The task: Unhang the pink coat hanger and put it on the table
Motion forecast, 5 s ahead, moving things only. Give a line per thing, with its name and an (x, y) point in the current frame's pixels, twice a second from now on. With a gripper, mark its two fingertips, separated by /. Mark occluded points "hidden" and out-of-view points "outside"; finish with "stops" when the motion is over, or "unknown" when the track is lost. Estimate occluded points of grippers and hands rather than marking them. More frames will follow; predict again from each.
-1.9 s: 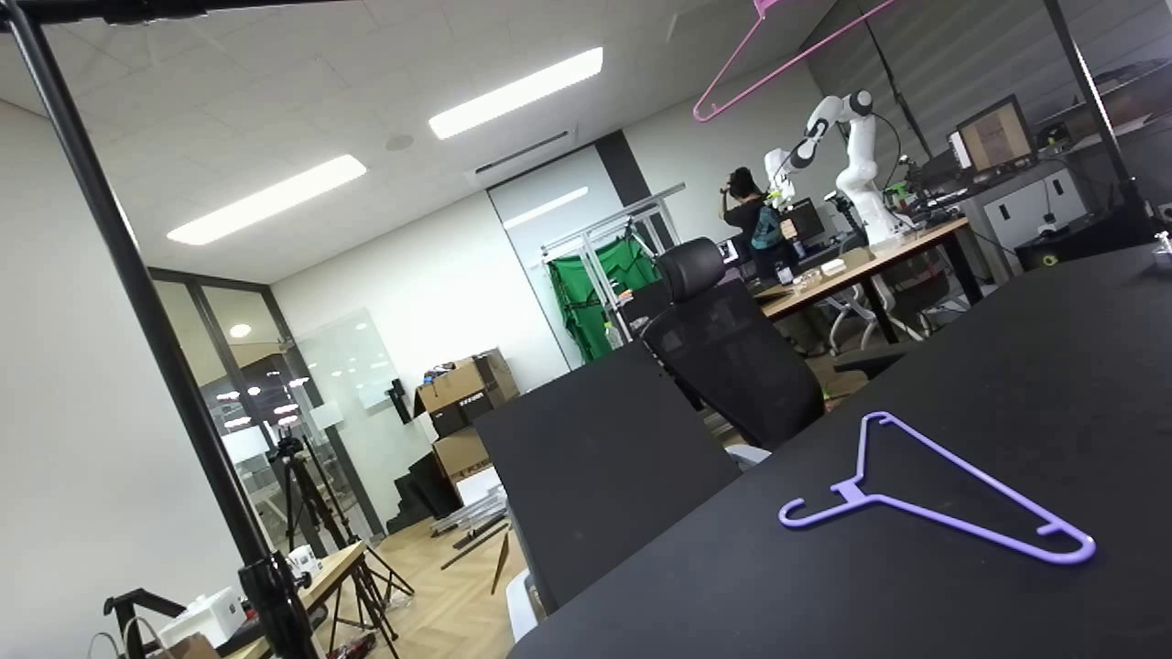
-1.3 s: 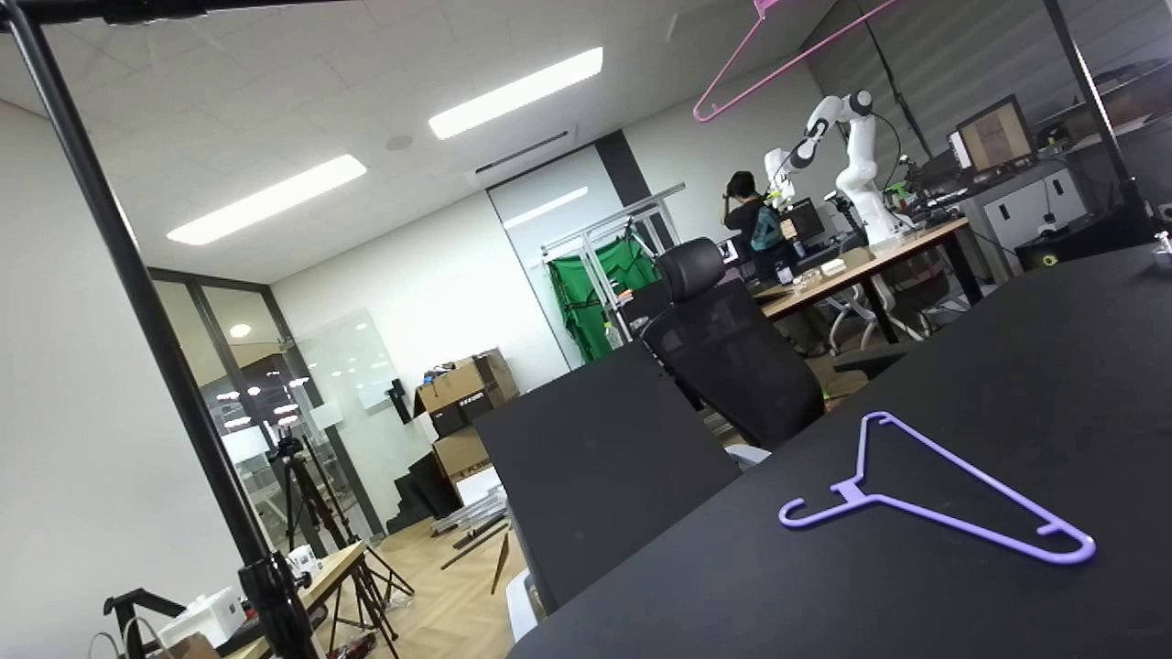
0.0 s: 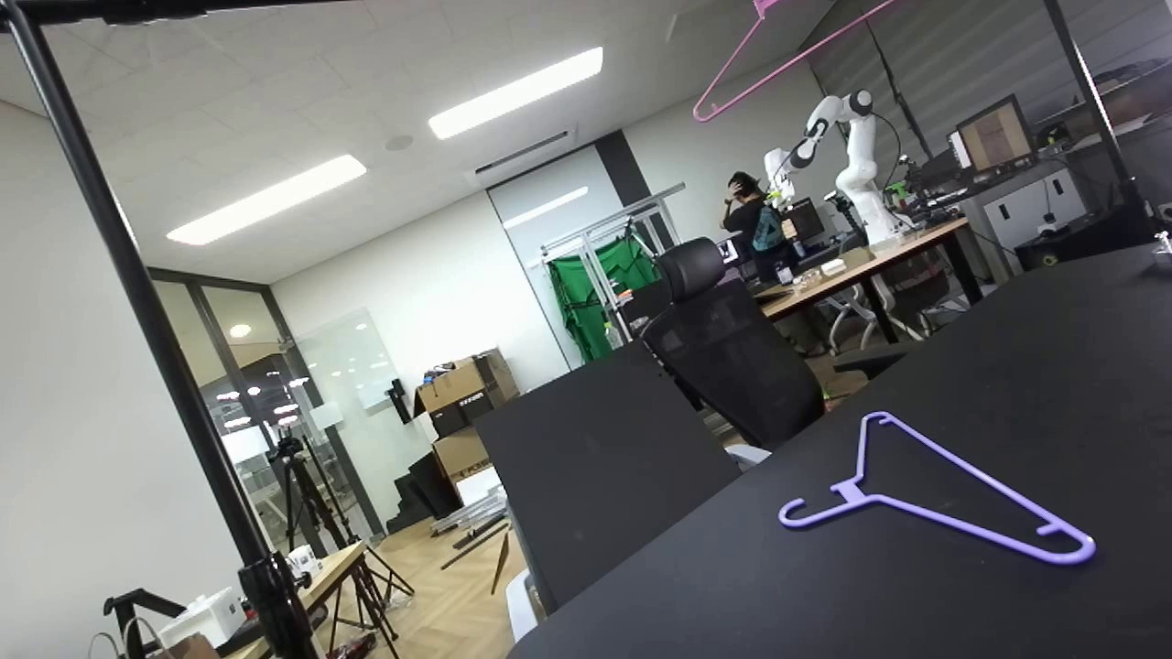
pink coat hanger: (797, 40) (797, 40) (796, 40) (793, 37) (791, 32) (774, 18) (777, 10) (783, 5) (787, 2) (820, 4) (866, 15)

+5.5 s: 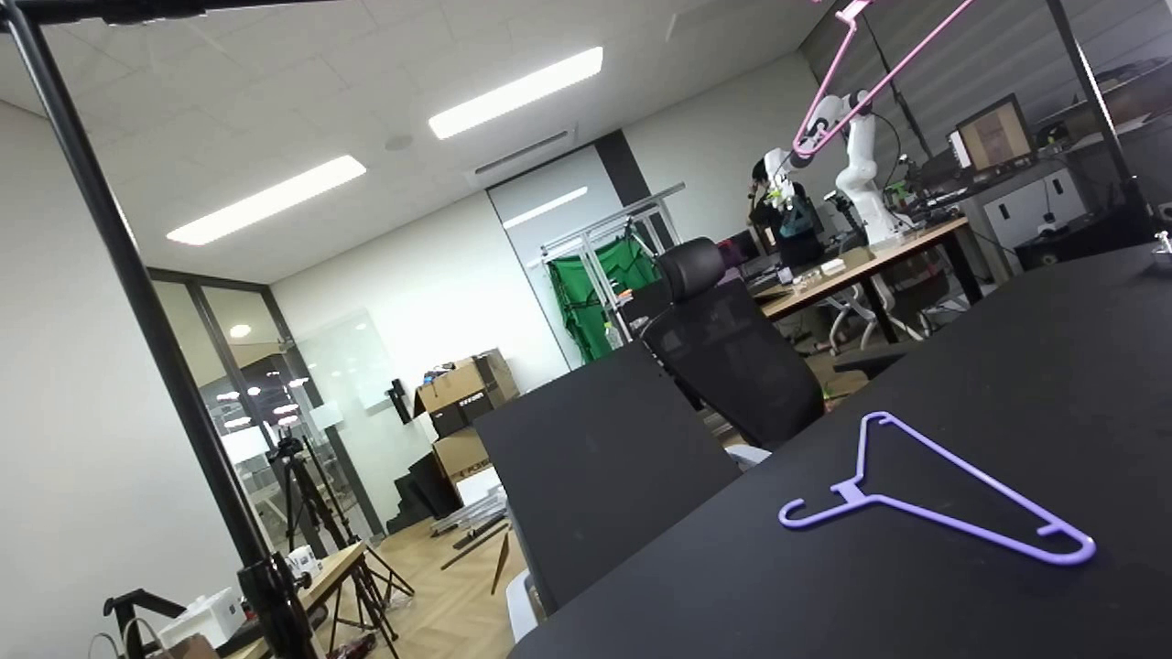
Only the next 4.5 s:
pink coat hanger: (885, 44) (887, 49) (915, 90) (973, 177) (1000, 215) (998, 230) (1000, 271) (1021, 323) (1036, 344) (1038, 346)
black robot gripper: outside outside (882, 57)/(891, 60) (926, 154)/(935, 157) (947, 195)/(956, 199) (947, 206)/(955, 210) (954, 239)/(961, 245) (982, 284)/(990, 291) (996, 293)/(1008, 302) (989, 280)/(1009, 293)

